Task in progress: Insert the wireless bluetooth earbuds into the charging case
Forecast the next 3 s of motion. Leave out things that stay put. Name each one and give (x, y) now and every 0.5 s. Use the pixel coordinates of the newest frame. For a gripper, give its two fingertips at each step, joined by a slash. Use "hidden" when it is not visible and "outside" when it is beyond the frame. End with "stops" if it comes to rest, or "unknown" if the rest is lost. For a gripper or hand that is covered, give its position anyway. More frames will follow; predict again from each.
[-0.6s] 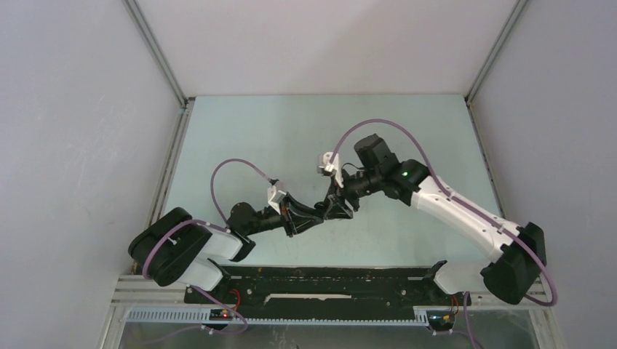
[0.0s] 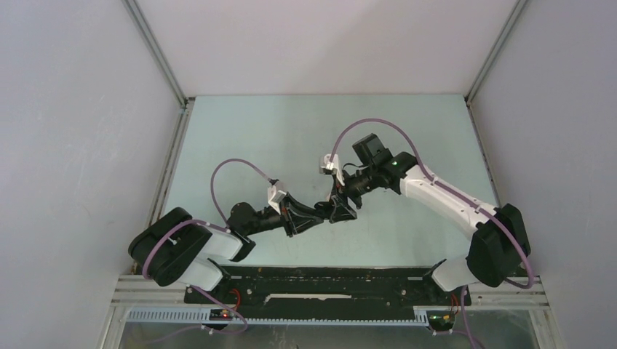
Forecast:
black oval charging case: (324, 207) (328, 207) (346, 195) (359, 196) (363, 203) stops
robot's left gripper: (322, 214)/(323, 217) (321, 212)/(322, 215) (348, 188)/(351, 189) (362, 207)/(365, 207) (354, 211)/(367, 208) (311, 194)/(334, 197) (238, 160)/(268, 157)
robot's right gripper: (329, 221)/(329, 204) (375, 179)/(391, 161) (390, 170)/(412, 157) (397, 164)/(422, 154) (396, 165)/(421, 154) (395, 165)/(419, 155) (392, 164)/(415, 157)

